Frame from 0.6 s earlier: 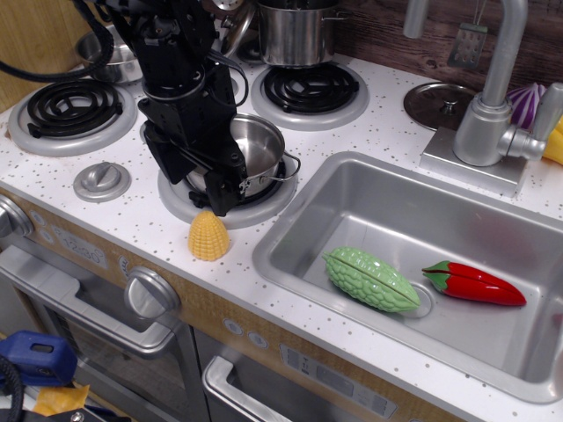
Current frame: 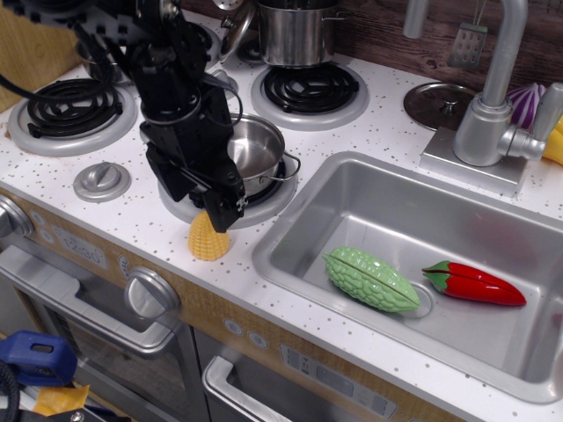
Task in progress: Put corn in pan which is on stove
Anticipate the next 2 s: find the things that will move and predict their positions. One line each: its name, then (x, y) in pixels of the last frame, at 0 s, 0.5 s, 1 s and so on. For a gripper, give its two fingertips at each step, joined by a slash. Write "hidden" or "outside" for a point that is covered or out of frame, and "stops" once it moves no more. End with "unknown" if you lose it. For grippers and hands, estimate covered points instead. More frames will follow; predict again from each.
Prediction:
yellow toy corn: (208, 236) (208, 236) (203, 216) (194, 166) (212, 124)
black robot gripper: (177, 199)/(221, 230) (182, 216)/(218, 239) (182, 202)/(209, 220) (178, 146)/(204, 168) (195, 105)/(217, 127)

